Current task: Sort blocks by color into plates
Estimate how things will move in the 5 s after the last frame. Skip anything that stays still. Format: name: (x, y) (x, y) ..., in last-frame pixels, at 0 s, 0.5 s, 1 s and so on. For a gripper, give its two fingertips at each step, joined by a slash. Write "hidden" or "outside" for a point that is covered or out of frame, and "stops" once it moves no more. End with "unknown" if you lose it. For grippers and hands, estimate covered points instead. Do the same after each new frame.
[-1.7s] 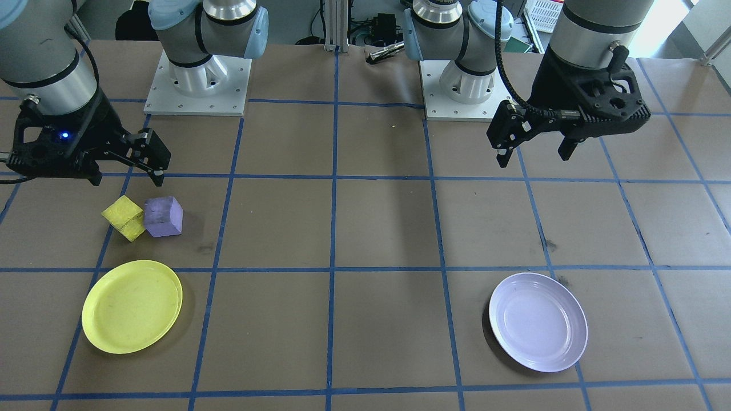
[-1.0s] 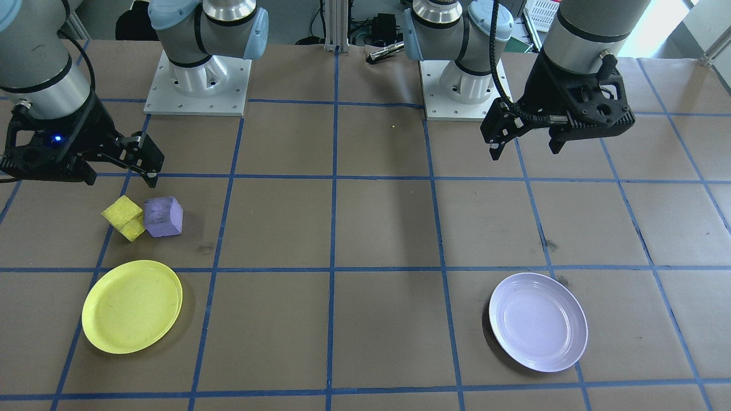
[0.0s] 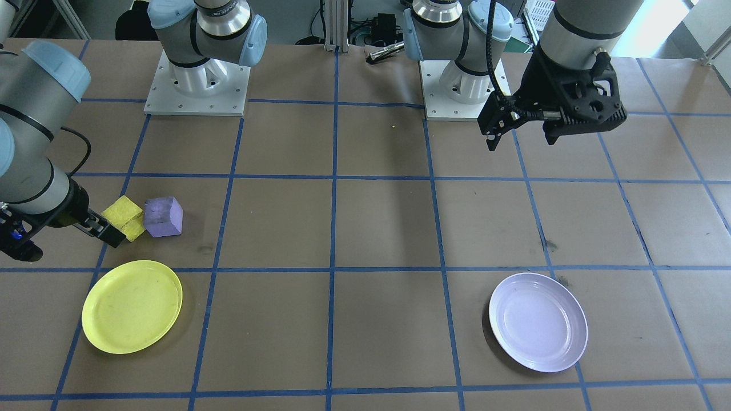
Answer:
yellow block: (124, 218) (125, 218) (126, 218) (127, 218) (129, 218) (132, 217) (131, 202) (128, 178) stops
robot's left gripper: (548, 140)/(493, 146) (541, 146)/(487, 151) (542, 140)/(488, 144) (535, 124)/(480, 124) stops
robot's right gripper: (120, 239)/(82, 215) (120, 243)/(84, 221) (127, 228)/(90, 208) (126, 229)/(90, 209) (130, 234)/(95, 215) (125, 230)/(115, 224) (129, 232)/(129, 232) (104, 240)/(104, 240) (108, 243)/(72, 224) (110, 210)/(63, 201) (137, 188)/(95, 184)

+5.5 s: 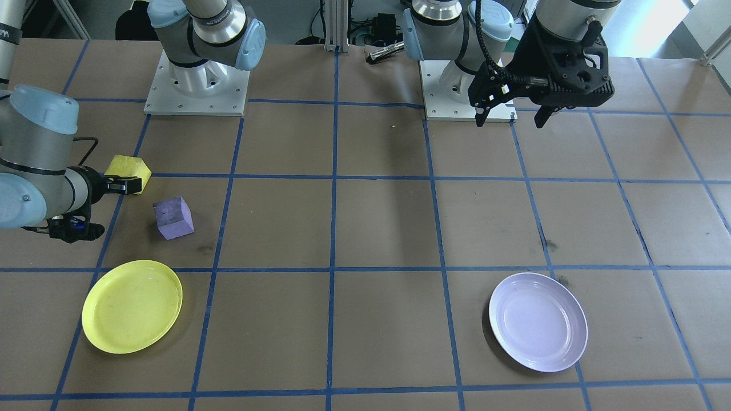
yellow block: (128, 175) (130, 175) (129, 175) (128, 175) (125, 176) (93, 195) (88, 222) (102, 257) (116, 291) (121, 311) (121, 315)
robot's right gripper: (133, 174)/(93, 170) (136, 173)/(96, 168) (138, 173)/(107, 170) (130, 171)/(130, 171) (123, 170)/(123, 170) (80, 177)/(80, 177) (80, 231)/(80, 231) (108, 288)/(98, 287) (136, 297)/(90, 291) (135, 280)/(88, 274) (119, 267)/(67, 265)

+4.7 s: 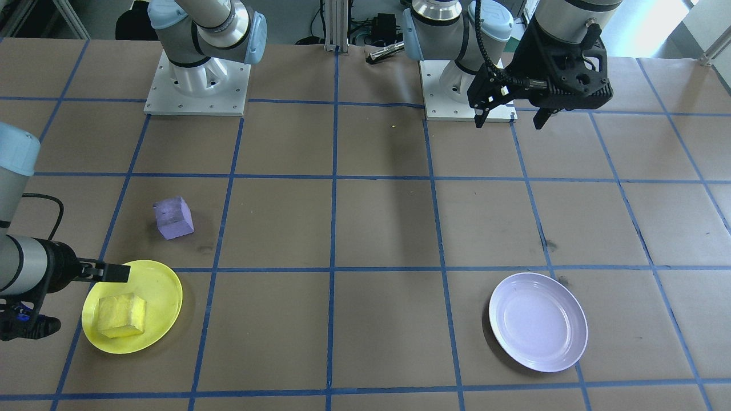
purple block: (174, 218) (174, 218) (174, 218) (174, 218) (174, 218) (174, 218) (174, 220) (175, 227) (233, 232) (310, 235) hidden
robot's right gripper: (128, 274)/(78, 268) (126, 267)/(74, 268) (173, 248)/(127, 256) (186, 229)/(143, 241) (189, 223)/(148, 235) (181, 222)/(174, 223) (173, 224)/(173, 224) (163, 226)/(163, 226) (232, 240)/(232, 240) (320, 233)/(320, 233) (365, 228)/(364, 228)

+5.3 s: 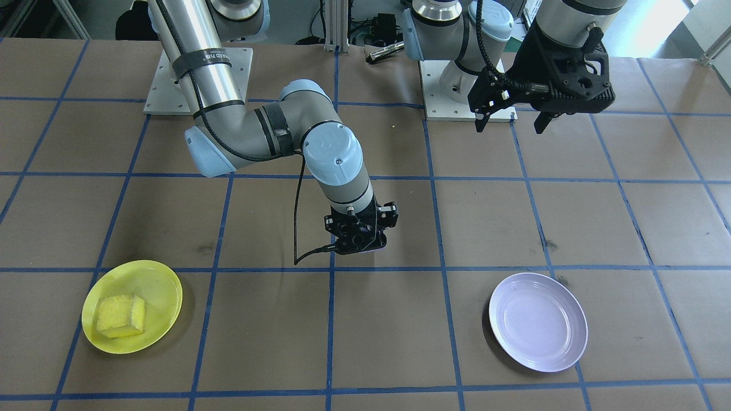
robot's left gripper: (536, 129)/(481, 128) (537, 131)/(481, 129) (538, 132)/(482, 130) (534, 157)/(481, 163) (471, 213)/(422, 223) (436, 242)/(388, 245) (425, 252)/(380, 255) (417, 248)/(376, 254) (403, 257)/(362, 263) (402, 254)/(361, 261) (396, 251)/(366, 256)
robot's right gripper: (383, 231)/(357, 236) (399, 233)/(358, 243) (390, 236)/(347, 245) (309, 257)/(258, 264) (235, 219)/(180, 224) (222, 164)/(166, 168) (208, 156)/(150, 157) (204, 148)/(145, 151) (204, 142)/(144, 144) (203, 141)/(143, 143) (201, 158)/(140, 160)

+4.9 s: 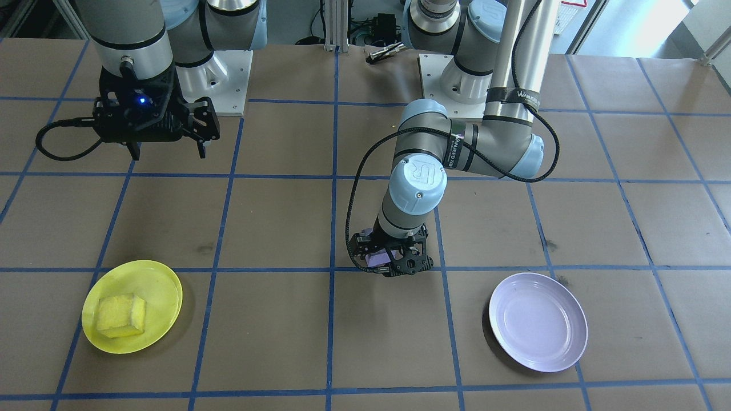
purple block: (378, 248) (379, 249) (388, 248) (418, 241) (470, 261) (521, 280) (552, 297) (546, 307) (541, 312) (537, 314) (533, 316)
robot's left gripper: (400, 250)/(363, 257) (385, 252)/(375, 255) (388, 254)/(381, 255) (431, 242)/(424, 243) (505, 266)/(497, 266) (561, 296)/(553, 296) (558, 308)/(551, 308) (566, 320)/(530, 318) (570, 320)/(527, 319) (587, 278)/(540, 284) (566, 183)/(510, 190)

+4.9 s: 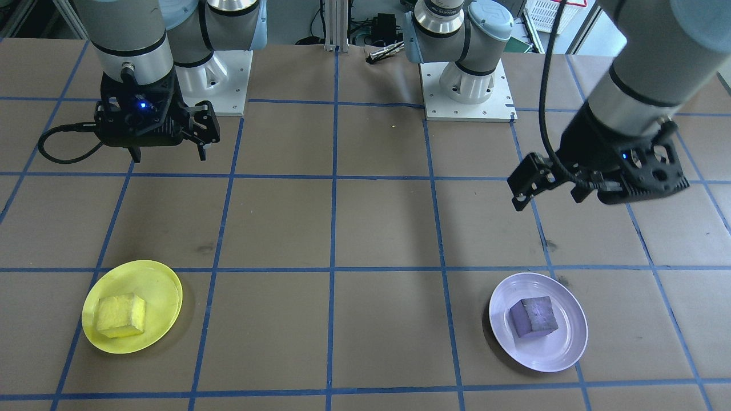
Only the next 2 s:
robot's left gripper: (572, 195)/(517, 203) (539, 153)/(482, 157) (537, 165)/(481, 169) stops
robot's right gripper: (202, 157)/(142, 159) (203, 160)/(142, 162) (205, 170)/(146, 172) (204, 159)/(145, 161) (220, 128)/(161, 133)

